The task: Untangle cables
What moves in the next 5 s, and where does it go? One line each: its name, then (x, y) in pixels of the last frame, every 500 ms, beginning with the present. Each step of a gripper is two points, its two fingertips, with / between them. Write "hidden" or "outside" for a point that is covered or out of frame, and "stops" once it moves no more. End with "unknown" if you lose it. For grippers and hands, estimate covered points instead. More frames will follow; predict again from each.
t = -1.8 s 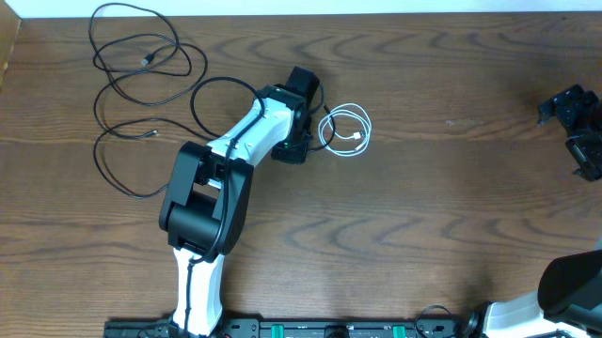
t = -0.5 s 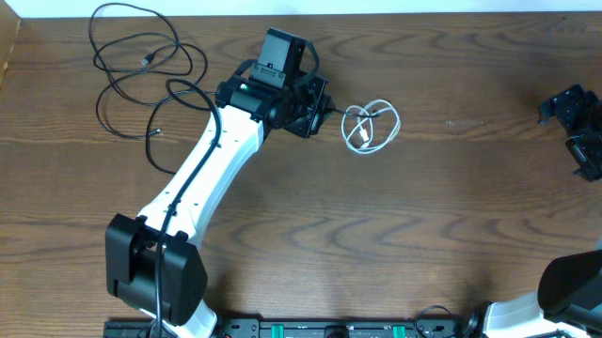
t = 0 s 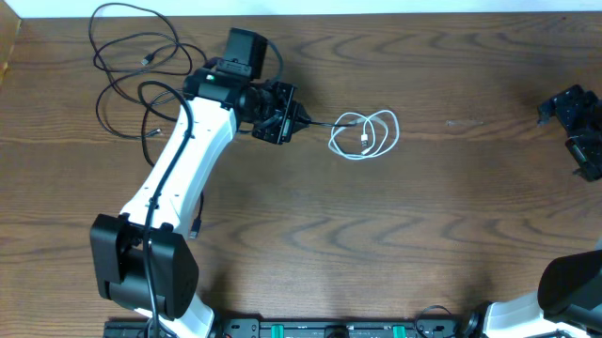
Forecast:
short black cable: (218, 146) (218, 147) (209, 134) (160, 148) (127, 150) (102, 175) (77, 199) (96, 199) stops
coiled white cable: (363, 135) (345, 138) stops
left gripper: (311, 119)/(310, 124) (315, 131)/(314, 136) (304, 103)/(303, 108) (218, 127)/(217, 131) (153, 122)/(153, 127) (112, 157)/(112, 162) (71, 192)/(71, 198) (94, 188)/(93, 193) (100, 174)/(94, 201) (56, 197)/(66, 226) (19, 217)/(41, 246)

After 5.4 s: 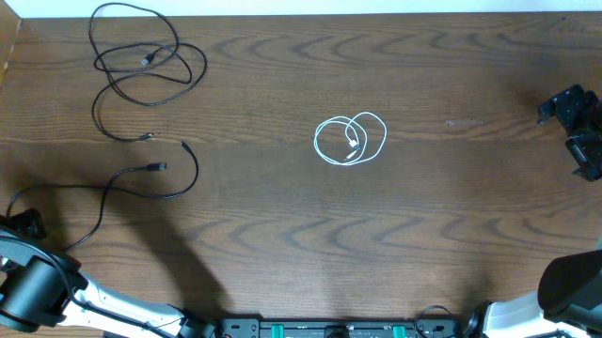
short black cable: (98, 196) (98, 196) (98, 194) (96, 181) (94, 151) (105, 153) stops
left gripper: (13, 220)/(30, 246) (15, 223)/(28, 244) (16, 232)/(20, 236) (10, 211)/(14, 216) (2, 160)/(4, 165) (13, 161)/(15, 167) (56, 136)/(50, 175) (172, 105)/(145, 148) (278, 102)/(253, 141) (340, 116)/(333, 155) (337, 123)/(333, 151)

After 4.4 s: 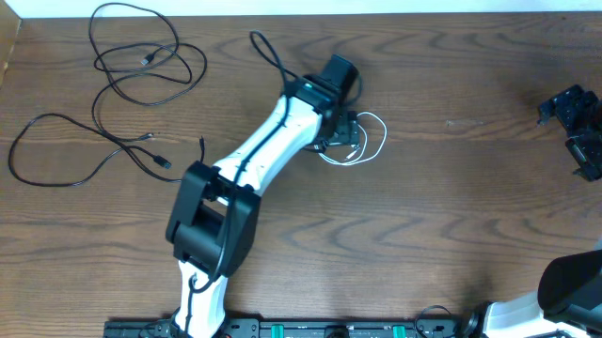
coiled white cable: (349, 140) (349, 140) (349, 140) (349, 140) (344, 139) (340, 138) (336, 138) (332, 141) (329, 145) stops
left gripper: (340, 115)/(333, 156) (337, 121)/(333, 151) (334, 128)/(333, 147) (331, 135)/(333, 143) (330, 129)/(332, 135) (328, 122)/(331, 128) (329, 121)/(333, 128) (332, 127)/(341, 142) (335, 133)/(349, 155) (337, 138)/(353, 164) (337, 139)/(352, 167)

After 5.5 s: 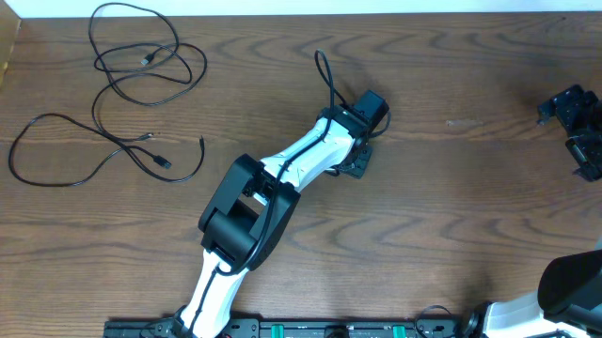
coiled white cable: (327, 146) (325, 152) (326, 149) (325, 146) (325, 149) (325, 150) (326, 148) (324, 148) (321, 147) (316, 136) (316, 117)
left gripper: (339, 145)/(348, 163) (341, 152)/(345, 157) (341, 135)/(344, 139) (329, 128)/(334, 131) (337, 140)/(342, 144) (343, 139)/(351, 150) (341, 118)/(355, 143) (333, 114)/(346, 143) (333, 120)/(344, 142) (335, 128)/(339, 133) (328, 104)/(332, 108)

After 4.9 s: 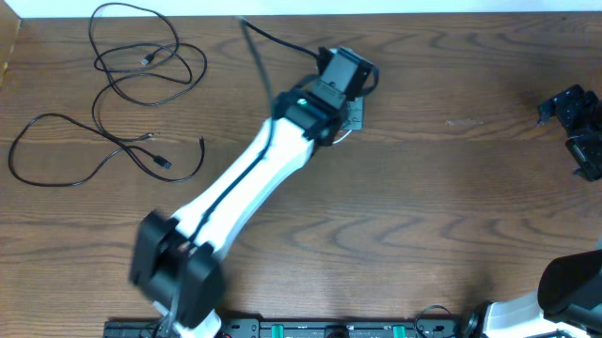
coiled white cable: (325, 117) (265, 115) (183, 147) (111, 190) (39, 233) (45, 234) (50, 234) (50, 234) (50, 234) (50, 234) (38, 236)
left gripper: (337, 105)/(340, 110) (271, 95)/(274, 99) (179, 127)/(182, 132) (95, 170)/(99, 175) (11, 214)/(15, 219) (15, 212)/(17, 223) (30, 196)/(23, 236) (34, 202)/(23, 243) (47, 207)/(26, 246) (68, 208)/(39, 250) (56, 216)/(28, 255)

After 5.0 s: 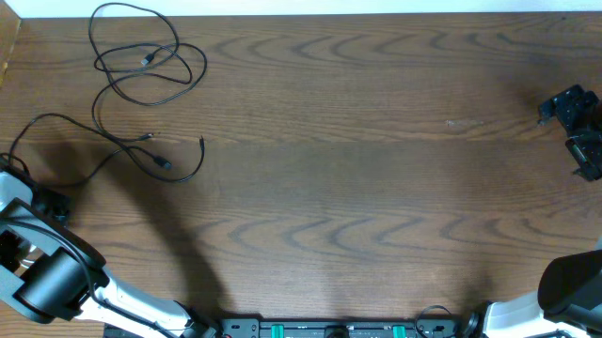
left gripper: (56, 216)/(28, 255) (64, 199)/(32, 246) (70, 136)/(53, 192) (248, 141)/(250, 182) (208, 157)/(246, 175) (155, 169)/(213, 173) (151, 174)/(208, 180) (153, 181)/(210, 186) (155, 189)/(214, 193) (158, 197)/(217, 200) (171, 192)/(228, 197)

